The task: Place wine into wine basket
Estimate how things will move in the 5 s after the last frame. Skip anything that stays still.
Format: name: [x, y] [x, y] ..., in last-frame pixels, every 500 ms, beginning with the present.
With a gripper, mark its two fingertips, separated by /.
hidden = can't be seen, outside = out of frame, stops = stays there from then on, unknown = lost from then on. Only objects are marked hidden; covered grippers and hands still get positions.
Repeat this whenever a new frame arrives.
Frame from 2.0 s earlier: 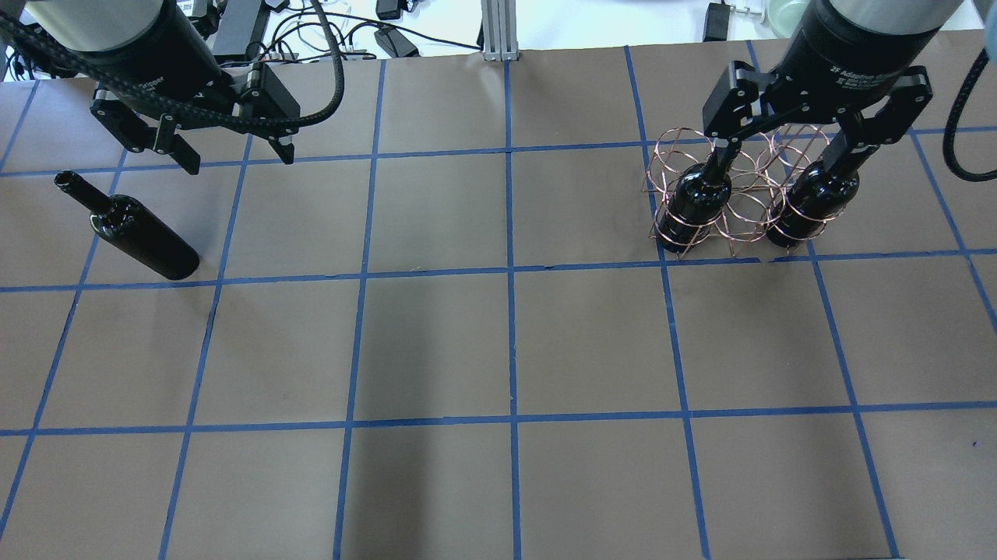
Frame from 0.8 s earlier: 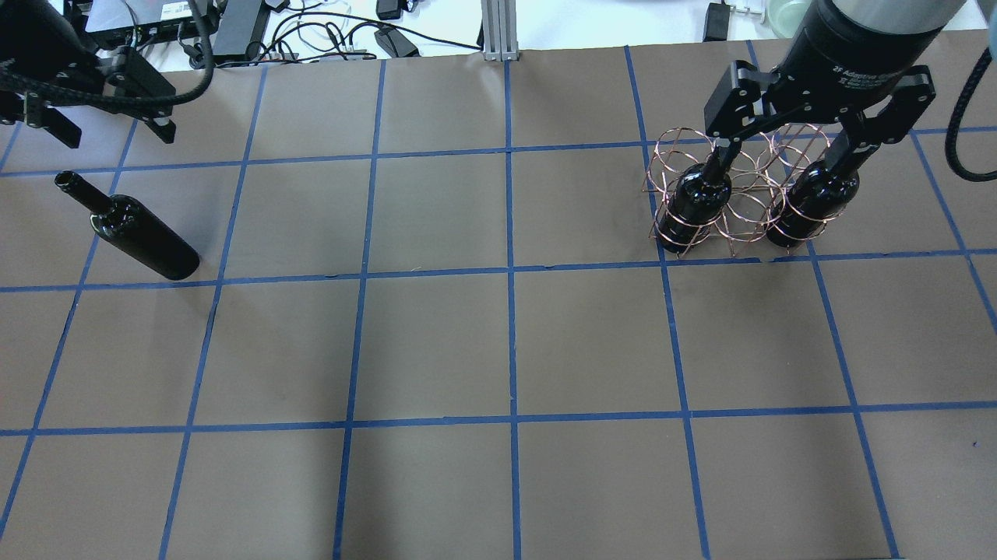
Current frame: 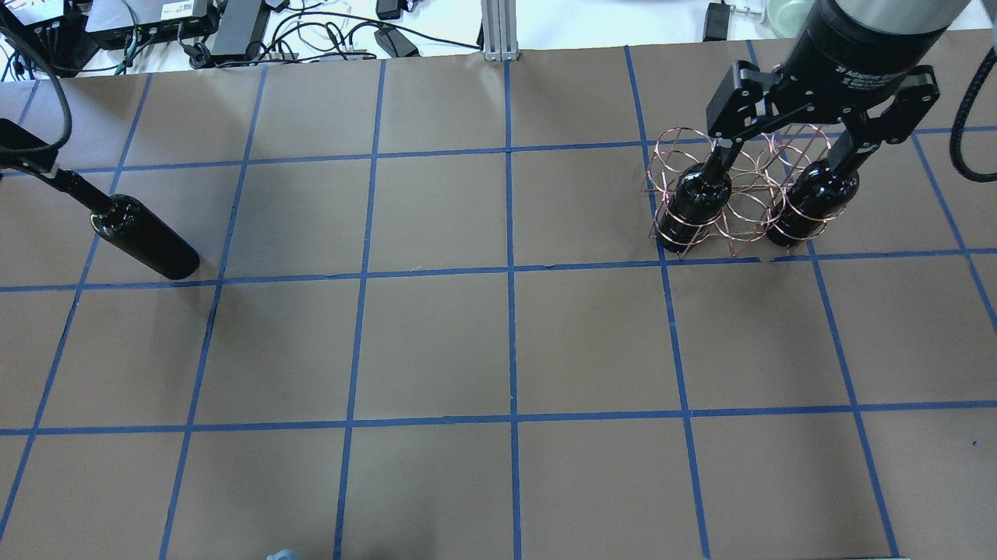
dark wine bottle: [137, 232] [137, 232] [137, 232] [137, 232] [137, 232] [137, 232] [137, 232] [137, 232] [133, 229] [179, 219] [272, 215]
robot's left gripper: [14, 189]/[76, 190] [58, 194]/[113, 195] [77, 196]/[125, 198] [77, 202]/[119, 205] [81, 200]/[120, 202] [82, 196]/[120, 198] [87, 197]/[118, 198] [91, 200]/[111, 200] [87, 198]/[107, 199] [131, 184]/[153, 182] [244, 178]/[268, 173]

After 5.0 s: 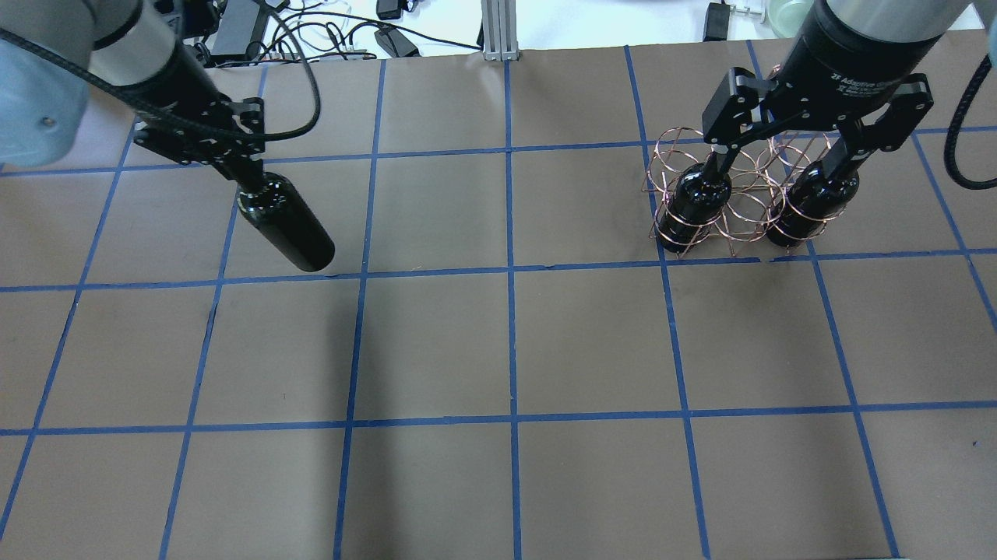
dark wine bottle: [280, 215] [344, 229] [397, 300] [419, 328] [434, 343] [442, 347] [447, 336] [450, 341] [453, 345] [457, 351] [457, 358]
robot's left gripper: [254, 178]/[278, 174] [329, 202]/[355, 196] [369, 264]/[396, 257] [394, 303]/[420, 295] [416, 320]/[440, 312] [420, 319]/[445, 310] [423, 312]/[447, 304] [425, 317]/[450, 309] [428, 320]/[453, 312] [433, 324]/[458, 317] [425, 326]/[465, 312]

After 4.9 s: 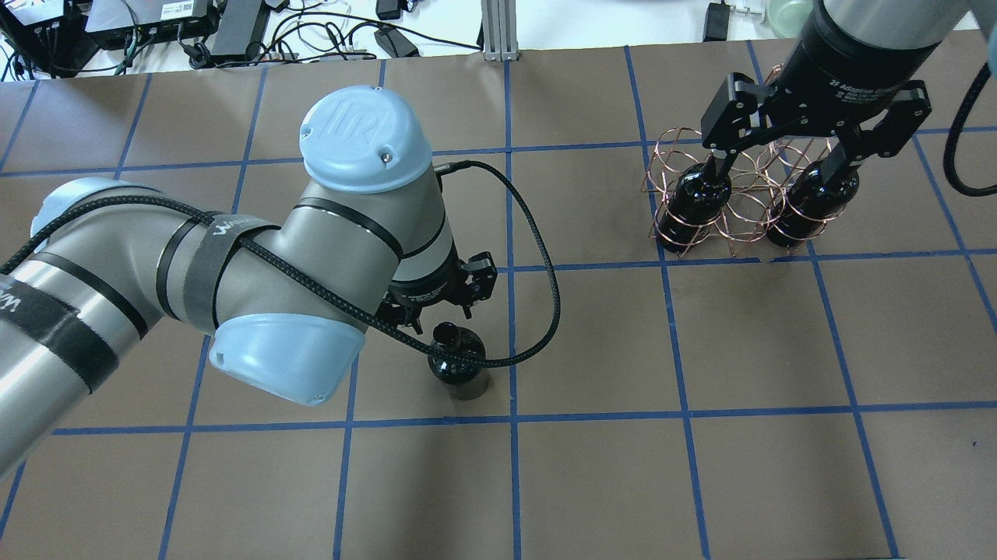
dark wine bottle: [458, 359] [455, 355] [456, 356] [456, 356] [456, 356] [456, 356] [456, 356] [462, 348] [481, 320] [553, 286] [729, 243]
robot's left gripper: [430, 326]/[460, 316] [400, 301]/[471, 274] [295, 230]/[376, 211] [163, 178]/[251, 157] [80, 166]/[172, 156] [16, 173]/[106, 171] [10, 184]/[99, 183] [15, 191]/[103, 189] [20, 194]/[108, 192] [33, 199]/[120, 192] [59, 217]/[143, 204]
robot's right gripper: [724, 171]/[823, 176] [724, 170]/[823, 176] [720, 163]/[820, 173] [645, 186]/[742, 202] [518, 224]/[601, 242] [439, 295]/[511, 308] [421, 334]/[481, 340] [432, 341]/[465, 343] [439, 328]/[465, 330] [527, 266]/[556, 270] [745, 213]/[778, 213]

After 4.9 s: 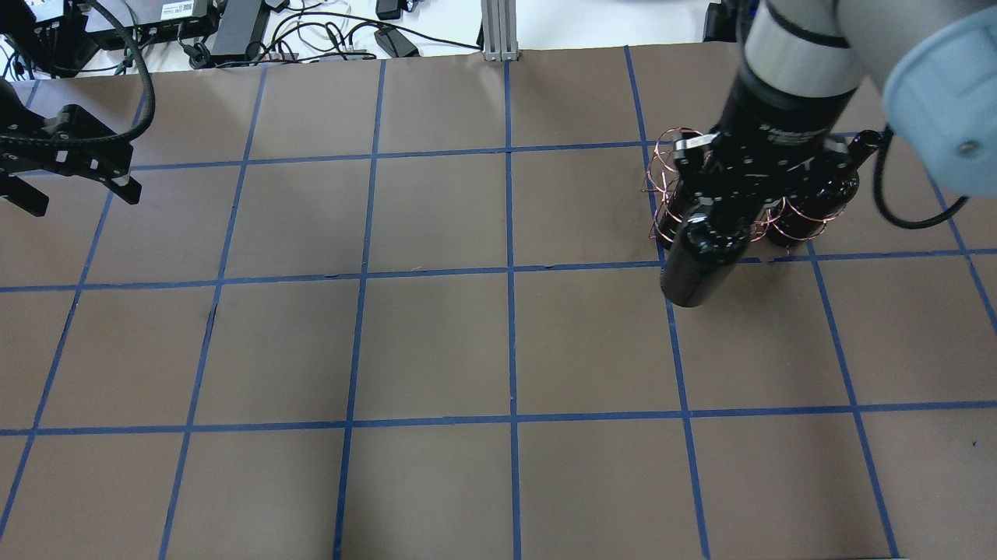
dark wine bottle: [706, 249] [811, 217] [812, 174] [795, 158] [784, 150] [784, 157] [778, 168] [773, 179] [765, 191] stops
robot's left gripper: [54, 213]/[138, 201] [67, 228]/[150, 215] [68, 231]/[151, 219] [66, 233]/[149, 220] [76, 235]/[161, 216] [146, 242]/[234, 216] [154, 220]/[244, 196] [163, 199]/[252, 183] [170, 191]/[258, 176] [174, 197]/[261, 182] [176, 206]/[262, 191]
robot's right gripper: [704, 218]/[737, 220] [840, 177]/[876, 176] [835, 118]/[867, 117] [809, 105]/[838, 103] [808, 110]/[837, 108] [809, 115]/[837, 112] [796, 137]/[822, 134] [792, 145]/[818, 142] [795, 129]/[850, 122] [826, 118]/[927, 104] [791, 153]/[893, 143]

